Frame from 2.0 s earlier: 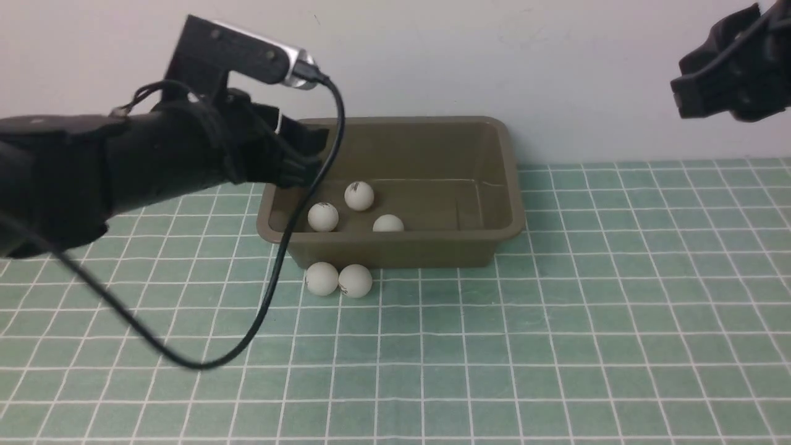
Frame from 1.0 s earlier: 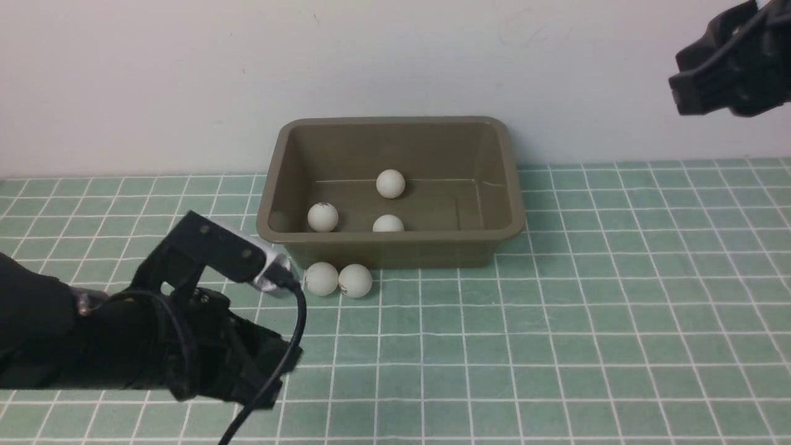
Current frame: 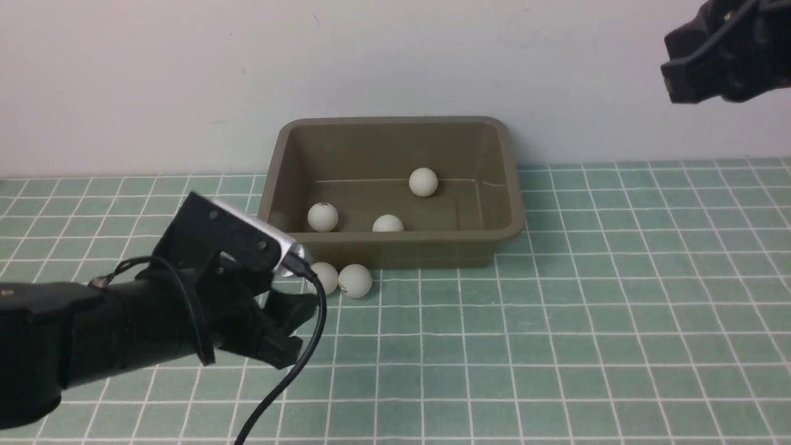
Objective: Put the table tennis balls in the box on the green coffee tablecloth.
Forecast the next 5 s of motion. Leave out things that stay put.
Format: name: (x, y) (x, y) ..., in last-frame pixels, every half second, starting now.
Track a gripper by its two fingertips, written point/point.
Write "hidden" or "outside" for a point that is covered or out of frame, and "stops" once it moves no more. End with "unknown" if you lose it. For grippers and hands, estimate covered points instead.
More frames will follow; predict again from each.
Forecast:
white table tennis ball: (423, 182) (440, 180) (439, 178) (432, 180) stops
robot's left gripper: (289, 272)/(323, 296) (380, 342)/(402, 376) (316, 437)/outside (229, 343)/(266, 361) (227, 263)/(265, 286) (256, 232)/(289, 258) (290, 227)/(321, 255) (295, 246)/(330, 265) (295, 249)/(335, 266) (319, 261)/(364, 274) (305, 273)/(350, 289)
robot's right gripper: (685, 48)/(723, 29) (679, 37)/(717, 18) (678, 36)/(717, 17) (678, 33)/(716, 15) (684, 26)/(722, 6) (686, 21)/(725, 1) (685, 17)/outside (692, 12)/outside (691, 7)/outside outside outside

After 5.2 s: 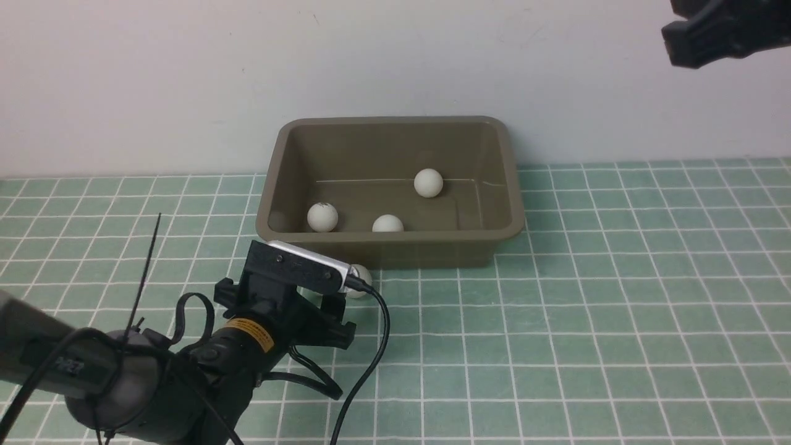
white table tennis ball: hidden hidden (321, 278) hidden (308, 278) (295, 282) (284, 286) (274, 290) (294, 262) (301, 205) (312, 151)
white table tennis ball: (355, 281) (355, 281) (355, 281) (355, 280) (357, 277) (354, 276) (350, 276) (346, 276) (340, 276) (327, 276) (315, 276)
robot's left gripper: (308, 274)/(352, 289) (307, 268)/(351, 283) (283, 270)/(327, 280) (302, 275)/(344, 289) (294, 269)/(336, 280) (286, 274)/(327, 285) (294, 281)/(319, 288) (282, 278)/(309, 286) (309, 249)/(335, 257) (326, 179)/(353, 188) (326, 135)/(353, 145)

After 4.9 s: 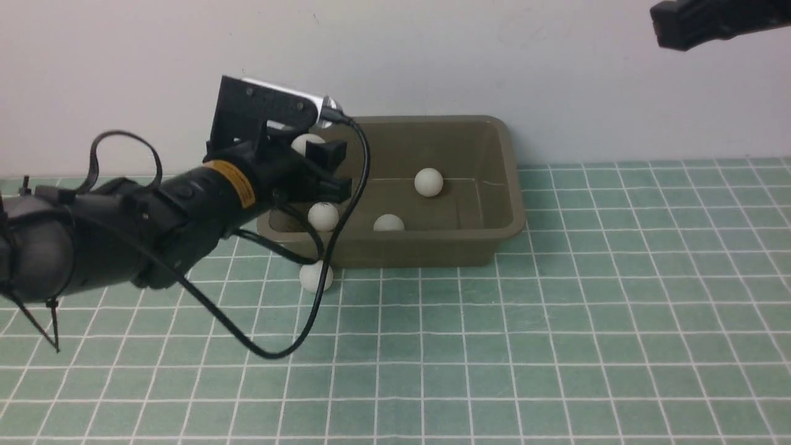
white table tennis ball: (308, 148) (331, 159) (355, 232) hidden (368, 241) hidden hidden hidden hidden hidden (356, 240)
robot's left gripper: (322, 132)/(350, 142) (342, 161)/(366, 173) (349, 171)/(377, 189) (302, 119)/(339, 134) (392, 130)/(426, 159) (445, 119)/(475, 148) (504, 143)/(526, 164) (493, 210)/(516, 226) (458, 206)/(480, 223) (264, 138)/(288, 156) (250, 254)/(274, 271)

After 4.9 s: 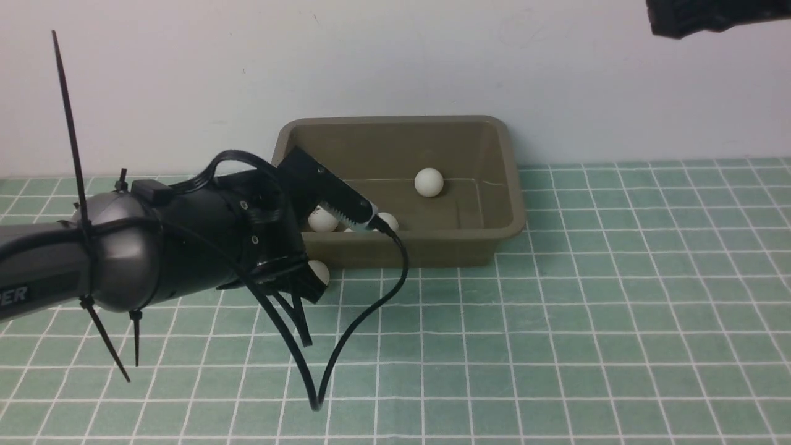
robot's left gripper: (245, 239)/(269, 256) (270, 289)/(295, 305) (289, 301)/(314, 319) (316, 267)/(341, 285) (225, 221)/(259, 239) (119, 298)/(161, 305) (256, 327)/(288, 335) (270, 283)/(297, 287) (283, 281)/(304, 286) (325, 319)/(351, 331) (295, 288)/(335, 299)

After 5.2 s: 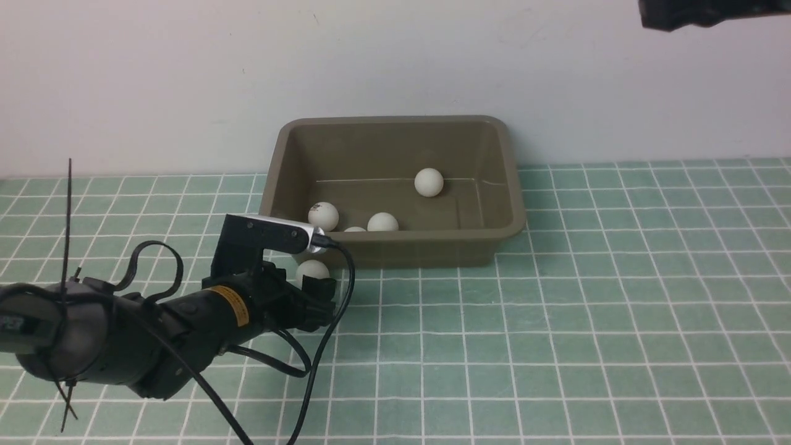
white table tennis ball: (313, 276) (315, 274) (318, 271) hidden (339, 284) hidden hidden (298, 279) hidden hidden (251, 255)
robot's left gripper: (295, 281)/(335, 290) (309, 275)/(348, 284) (306, 267)/(336, 273) (331, 262)/(333, 263) (346, 272)/(346, 272) (360, 310)/(377, 318) (337, 314)/(373, 332) (334, 324)/(353, 331) (369, 292)/(369, 292) (380, 245)/(380, 245) (187, 229)/(187, 229)

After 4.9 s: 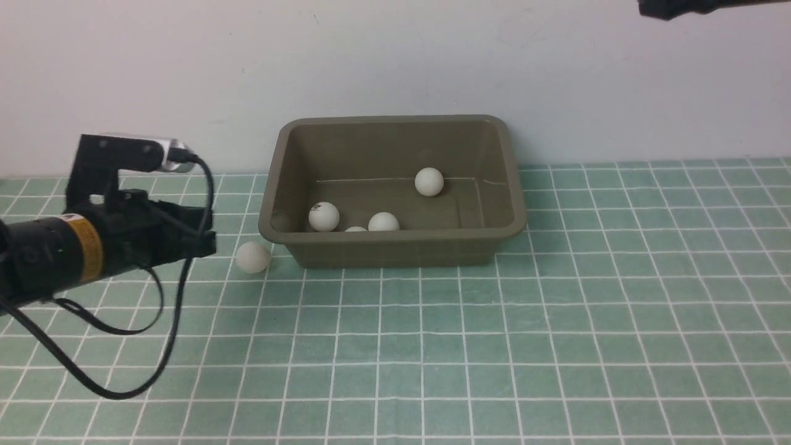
white table tennis ball: (252, 257) (246, 247) (241, 241) stops
robot's left gripper: (219, 218)/(219, 218) (213, 253)/(213, 253) (236, 259)/(236, 259) (266, 262)/(266, 262) (62, 207)/(62, 207) outside (32, 250)/(34, 251) outside (110, 267)/(112, 269) (114, 206)/(116, 206) (194, 245)/(196, 246)

